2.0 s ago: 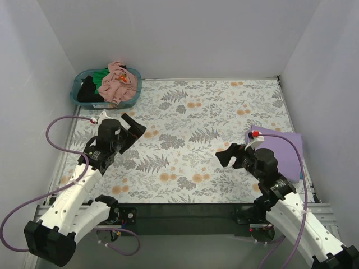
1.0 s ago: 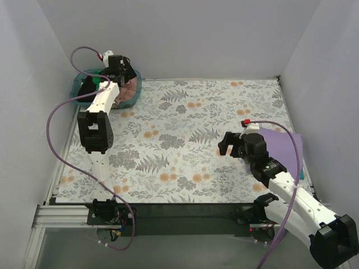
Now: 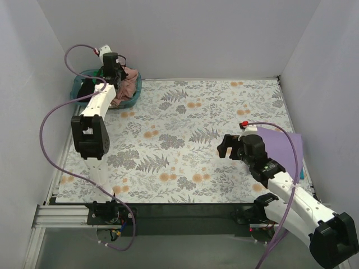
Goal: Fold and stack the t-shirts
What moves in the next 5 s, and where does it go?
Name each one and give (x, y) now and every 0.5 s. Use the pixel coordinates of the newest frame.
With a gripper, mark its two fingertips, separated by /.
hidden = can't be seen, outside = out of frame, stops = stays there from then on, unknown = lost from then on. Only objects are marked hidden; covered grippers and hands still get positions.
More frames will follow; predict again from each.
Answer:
pink t-shirt: (121, 85) (150, 76) (192, 134) (192, 140) (192, 140) (192, 140) (191, 138) (180, 125) (166, 140) (173, 138) (175, 138)
robot's left gripper: (120, 73)/(121, 73) (149, 41)/(150, 41) (170, 73)/(171, 73) (139, 141)/(156, 131) (142, 148)/(159, 139) (157, 134)/(172, 129) (162, 133)/(164, 132) (155, 110)/(156, 110) (125, 105)/(126, 106) (142, 87)/(156, 81) (132, 126)/(148, 115)
robot's right gripper: (218, 147)/(235, 146) (223, 146)/(240, 145) (234, 145)/(253, 146) (226, 158)/(245, 157) (221, 167)/(237, 167) (216, 147)/(229, 147) (219, 145)/(220, 145) (225, 120)/(225, 120) (262, 110)/(262, 110) (237, 76)/(237, 76) (216, 110)/(235, 107)

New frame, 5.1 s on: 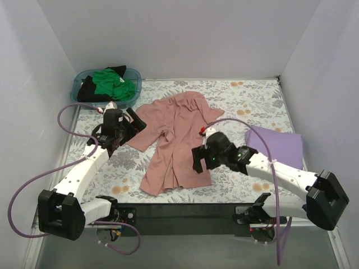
pink t-shirt: (175, 138) (176, 137) (182, 133) (196, 124) (196, 123) (195, 123) (181, 130) stops
robot's left gripper: (130, 135)/(145, 124) (128, 144)/(142, 131) (123, 148)/(138, 135) (125, 150)/(140, 137) (133, 151)/(146, 140) (127, 148)/(128, 147) (104, 156)/(105, 155) (107, 153)/(107, 152) (109, 151)/(109, 151) (109, 151)/(109, 150) (112, 145)/(112, 144)
robot's right gripper: (193, 166)/(209, 160) (190, 173)/(206, 171) (216, 130)/(232, 135) (228, 103)/(244, 106) (228, 119)/(247, 120) (229, 144)/(246, 146) (214, 167)/(231, 167) (218, 166)/(236, 170) (221, 158)/(235, 165) (229, 163)/(231, 164) (232, 156)/(232, 156)

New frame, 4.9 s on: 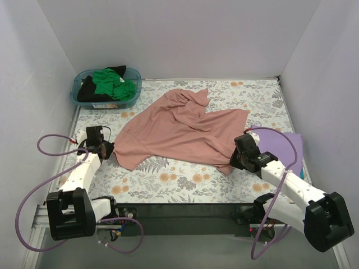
pink t-shirt: (180, 131) (174, 113) (153, 126) (162, 164) (176, 151) (177, 150) (176, 154) (175, 157) stops
robot's left gripper: (111, 150)/(111, 149) (95, 91)/(95, 90) outside (46, 50)/(46, 49) (116, 87)/(117, 86) (132, 91)/(133, 90) (123, 105)/(123, 104) (121, 133)/(121, 132) (120, 151)/(121, 150) (121, 145)/(121, 144) (126, 135)/(127, 134)
robot's right gripper: (231, 162)/(231, 162) (251, 113)/(251, 113) (314, 99)/(314, 99) (282, 93)/(282, 93) (242, 113)/(242, 113) (235, 104)/(235, 104) (238, 109)/(238, 109) (242, 116)/(242, 116) (241, 127)/(242, 127) (208, 131)/(221, 127) (147, 160)/(153, 153)

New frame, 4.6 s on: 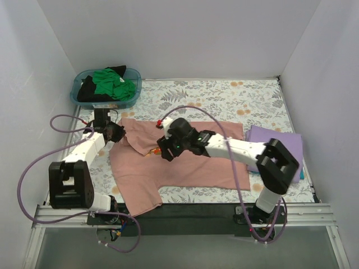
pink t-shirt: (175, 159) (175, 159) (175, 159) (175, 159) (175, 159) (175, 159) (175, 159) (175, 154) (175, 146) stops
robot's left gripper: (124, 134)/(125, 133) (127, 135)/(127, 134) (126, 136)/(126, 135) (123, 139)/(123, 138) (122, 162)/(127, 153) (119, 153)/(127, 136) (131, 140)/(140, 126) (131, 130)/(140, 117) (130, 124)/(139, 111) (125, 131)/(135, 116) (131, 172)/(143, 157)
robot's right gripper: (162, 156)/(170, 148) (137, 156)/(142, 149) (143, 152)/(143, 152) (144, 150)/(144, 150) (152, 168)/(156, 162) (160, 162)/(172, 149) (211, 131)/(227, 129) (216, 129)/(231, 128) (215, 120)/(230, 118) (217, 117)/(232, 116) (218, 146)/(233, 146)

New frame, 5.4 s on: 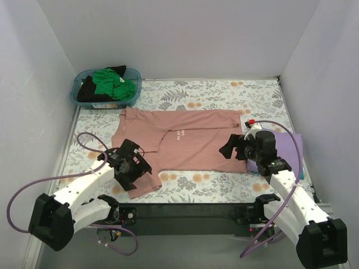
pink t-shirt: (175, 145) (175, 145) (175, 145) (175, 144) (176, 144) (176, 144) (177, 143) (178, 139) (180, 134) stops
robot's left gripper: (136, 187)/(150, 174) (132, 198)/(145, 188) (137, 192)/(139, 191) (134, 188)/(135, 187) (136, 185)/(137, 185) (138, 181)/(139, 180) (140, 171)/(141, 170) (142, 154)/(143, 154) (141, 132)/(142, 131) (135, 129)/(146, 115) (138, 133)/(150, 119)
robot's right gripper: (220, 149)/(235, 148) (220, 153)/(235, 153) (222, 155)/(238, 156) (224, 171)/(240, 174) (229, 165)/(242, 170) (236, 169)/(236, 169) (238, 166)/(238, 166) (237, 155)/(237, 155) (236, 139)/(236, 139) (228, 121)/(236, 122) (224, 123)/(242, 124)

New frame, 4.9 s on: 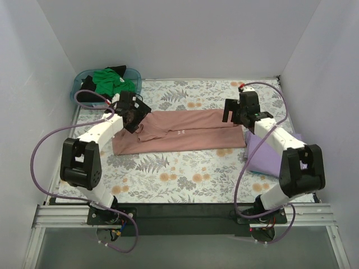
pink t-shirt: (181, 132) (181, 132) (181, 132) (181, 132) (181, 132) (181, 132) (181, 132) (181, 132) (181, 132) (185, 132) (190, 138)
robot's left gripper: (138, 127)/(149, 112) (140, 139)/(150, 128) (146, 135)/(147, 134) (154, 124)/(155, 123) (150, 114)/(164, 104) (141, 126)/(156, 116) (142, 129)/(157, 119) (136, 113)/(150, 102) (148, 129)/(162, 119) (160, 120)/(174, 111) (184, 105)/(198, 99)
robot's right gripper: (224, 118)/(242, 119) (223, 134)/(240, 135) (226, 134)/(243, 135) (226, 136)/(244, 137) (226, 138)/(244, 139) (221, 138)/(237, 139) (216, 137)/(232, 138) (217, 132)/(233, 132) (212, 114)/(228, 113) (212, 137)/(228, 137) (190, 173)/(206, 170)

